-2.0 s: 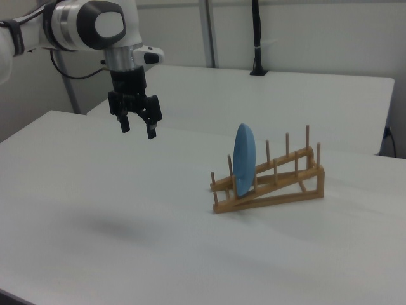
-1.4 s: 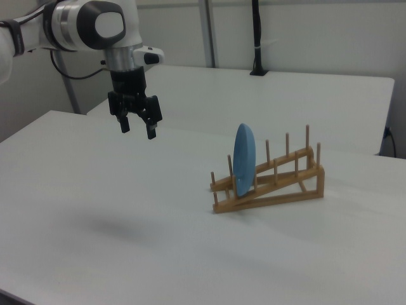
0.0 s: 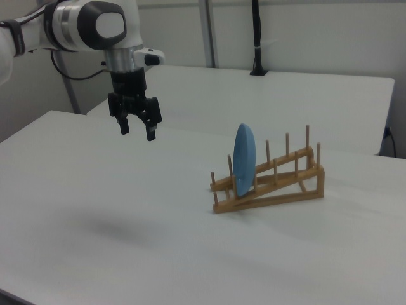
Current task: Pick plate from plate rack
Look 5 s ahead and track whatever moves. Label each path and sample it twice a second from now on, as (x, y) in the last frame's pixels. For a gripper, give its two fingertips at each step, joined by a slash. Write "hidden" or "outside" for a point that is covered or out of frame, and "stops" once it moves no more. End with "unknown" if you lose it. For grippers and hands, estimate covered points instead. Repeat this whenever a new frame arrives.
gripper: (152, 140)/(128, 134) (157, 140)/(133, 135) (169, 136)/(145, 130) (200, 127)/(172, 124) (220, 117)/(190, 121) (237, 118)/(209, 124) (252, 126)/(229, 134) (253, 135)/(240, 141) (254, 133)/(244, 138) (256, 132)/(247, 137) (256, 134)/(248, 138)

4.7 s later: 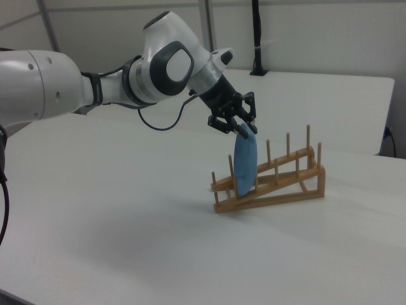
blue plate: (246, 160) (247, 160) (247, 159) (243, 150) (240, 142) (235, 129) (220, 113) (178, 119) (150, 153) (139, 197) (152, 223)
gripper: (256, 132)/(248, 136) (256, 134)/(248, 139) (259, 135)/(253, 139) (253, 135)/(251, 137) (250, 128)/(248, 129) (246, 104)/(244, 105) (233, 93)/(231, 94) (199, 101)/(197, 101) (163, 148)/(161, 147) (172, 194)/(169, 193) (187, 222)/(184, 221)

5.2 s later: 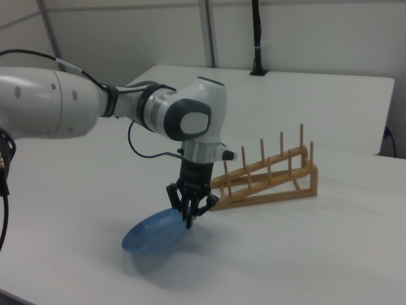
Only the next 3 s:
blue plate: (157, 231) (163, 240) (166, 245) stops
gripper: (190, 228)/(187, 227) (208, 250)/(199, 247) (211, 253)/(199, 249) (217, 230)/(192, 224) (184, 163)/(156, 157) (155, 145)/(127, 142) (160, 147)/(132, 143)

